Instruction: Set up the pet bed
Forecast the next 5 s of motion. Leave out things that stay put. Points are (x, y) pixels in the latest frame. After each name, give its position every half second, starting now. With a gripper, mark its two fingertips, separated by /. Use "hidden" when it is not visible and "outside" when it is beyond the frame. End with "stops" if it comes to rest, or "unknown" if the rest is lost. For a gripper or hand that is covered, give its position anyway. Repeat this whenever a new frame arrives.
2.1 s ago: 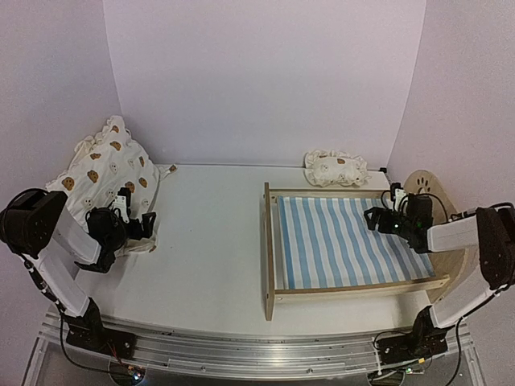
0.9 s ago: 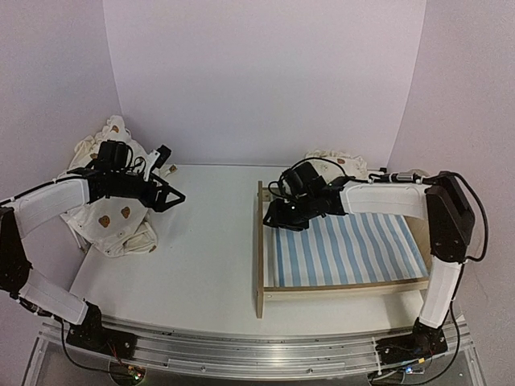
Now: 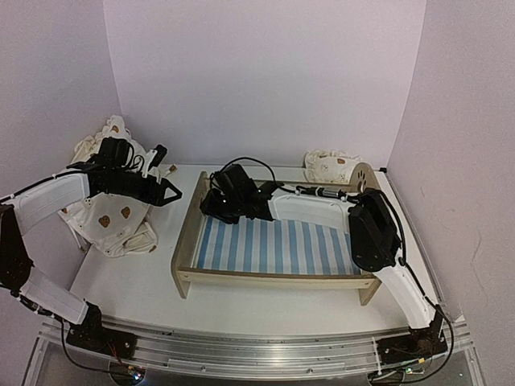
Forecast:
large cream bear-print cushion: (109, 189) (109, 189) (109, 189) (126, 154) (176, 131) (230, 184) (221, 186) (222, 177) (254, 146) (262, 167) (264, 201)
robot's left gripper: (164, 190)/(181, 195) (124, 138)/(147, 157) (89, 156)/(103, 172) (115, 120)/(115, 120) (185, 31)/(185, 32) (217, 95)/(217, 95) (217, 113)/(217, 113) (214, 109)/(214, 109) (219, 84)/(219, 84) (235, 89)/(235, 89) (235, 118)/(240, 130)
robot's right gripper: (202, 208)/(214, 213) (215, 188)/(238, 188) (231, 172)/(258, 167) (239, 177)/(270, 168) (283, 122)/(319, 113) (348, 92)/(381, 87) (292, 143)/(322, 137) (279, 152)/(286, 153) (312, 103)/(313, 103) (334, 109)/(334, 109) (308, 151)/(317, 152)

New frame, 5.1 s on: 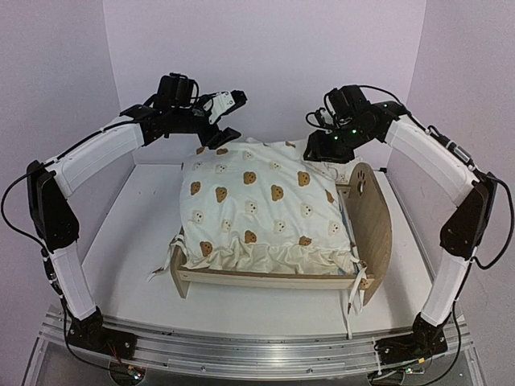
robot's left gripper: (230, 114)/(240, 136) (254, 149)/(257, 177) (258, 210)/(253, 238) (250, 214)/(250, 214) (248, 209)/(248, 209) (235, 195)/(235, 195) (235, 197)/(235, 197) (235, 197)/(235, 197) (237, 197)/(237, 197) (237, 200)/(237, 200) (244, 208)/(244, 208)
robot's right gripper: (305, 157)/(322, 158) (320, 178)/(338, 177) (351, 253)/(362, 251) (355, 263)/(368, 259) (359, 260)/(367, 258) (353, 266)/(361, 264) (343, 273)/(351, 271) (351, 266)/(351, 265) (355, 218)/(355, 218) (362, 221)/(362, 221) (356, 251)/(373, 244)

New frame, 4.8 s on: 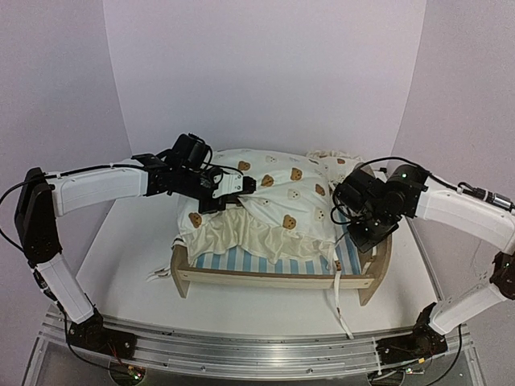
large cream bear-print cushion: (260, 205) (265, 208) (273, 212) (273, 218) (272, 222) stops
robot's left gripper: (238, 202)/(238, 202) (248, 208)/(248, 208) (275, 217)/(275, 217) (269, 210)/(264, 233) (171, 175)/(175, 188) (166, 250)/(166, 261) (176, 252)/(176, 259) (177, 258)/(177, 258) (169, 250)/(169, 250) (188, 284)/(181, 296) (182, 285)/(175, 300)
robot's right gripper: (363, 239)/(364, 238) (347, 221)/(367, 216) (343, 200)/(366, 198) (313, 215)/(336, 212) (259, 211)/(277, 205) (230, 239)/(245, 231) (231, 241)/(247, 232) (232, 239)/(248, 229) (233, 238)/(252, 228) (233, 239)/(252, 229) (237, 241)/(255, 233)

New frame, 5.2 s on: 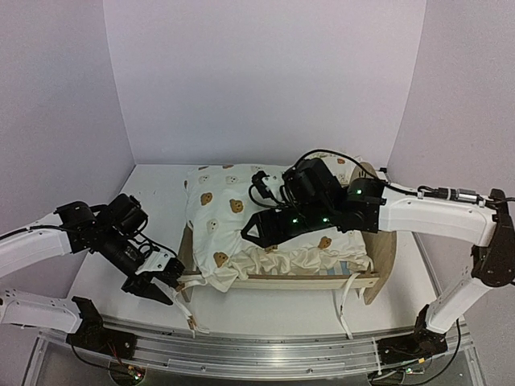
robot's left gripper: (179, 289)/(172, 303) (171, 294)/(159, 314) (167, 277)/(167, 290) (174, 279)/(174, 289) (172, 266)/(172, 266) (192, 239)/(192, 239) (198, 208)/(198, 208) (203, 203)/(203, 203) (201, 224)/(201, 224) (205, 221)/(205, 221) (206, 219)/(206, 219)
robot's right gripper: (242, 235)/(260, 229) (237, 255)/(256, 253) (226, 276)/(246, 272) (228, 271)/(248, 266) (231, 269)/(253, 262) (231, 268)/(253, 260) (233, 264)/(255, 256) (235, 264)/(257, 256) (236, 262)/(258, 254) (226, 264)/(248, 254) (204, 243)/(225, 233)

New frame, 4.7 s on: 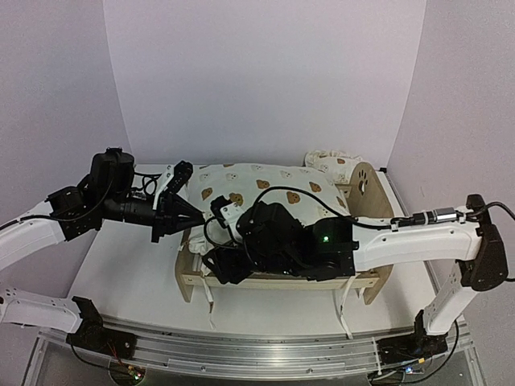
robot's left gripper: (206, 220)/(206, 220) (206, 219)/(206, 219) (193, 222)/(196, 237) (192, 250)/(192, 251) (196, 265)/(196, 265) (191, 241)/(195, 255) (174, 237)/(181, 264) (174, 236)/(180, 257) (187, 242)/(191, 255) (195, 216)/(195, 246) (198, 187)/(215, 201)
robot's right gripper: (205, 259)/(228, 246) (209, 237)/(221, 233) (221, 235)/(222, 234) (222, 235)/(223, 234) (217, 233)/(218, 233) (207, 233)/(207, 233) (197, 238)/(197, 238) (191, 253)/(198, 252) (223, 247)/(244, 241) (304, 179)/(333, 183) (314, 184)/(333, 187)

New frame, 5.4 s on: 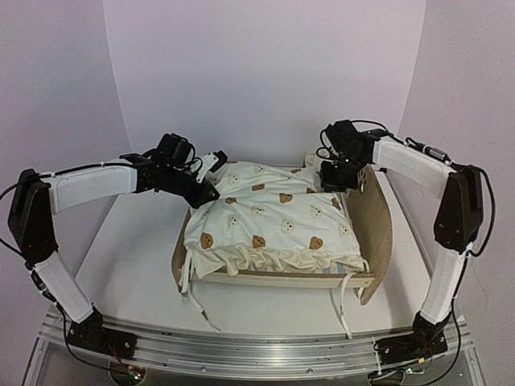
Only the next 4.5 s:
wooden pet bed frame with striped base: (282, 233) (282, 233) (282, 233) (282, 233) (282, 233) (283, 232) (285, 228) (278, 206) (249, 187) (255, 185)
large cream bear-print cushion: (270, 219) (272, 217) (272, 218) (272, 219) (272, 219) (273, 217) (276, 212) (270, 191) (240, 175) (244, 173)
robot's left gripper: (215, 195)/(217, 197) (228, 189)/(228, 189) (218, 184)/(225, 197) (225, 173)/(227, 193) (275, 254)/(267, 281) (280, 274)/(275, 292) (278, 276)/(277, 279) (282, 238)/(282, 240) (264, 207)/(266, 208) (269, 201)/(271, 202)
robot's right gripper: (328, 189)/(328, 189) (349, 183)/(349, 183) (343, 183)/(355, 185) (323, 200)/(340, 201) (343, 252)/(361, 254) (360, 251)/(381, 255) (358, 234)/(381, 238) (321, 192)/(344, 195) (320, 242)/(333, 236) (313, 220)/(329, 215)

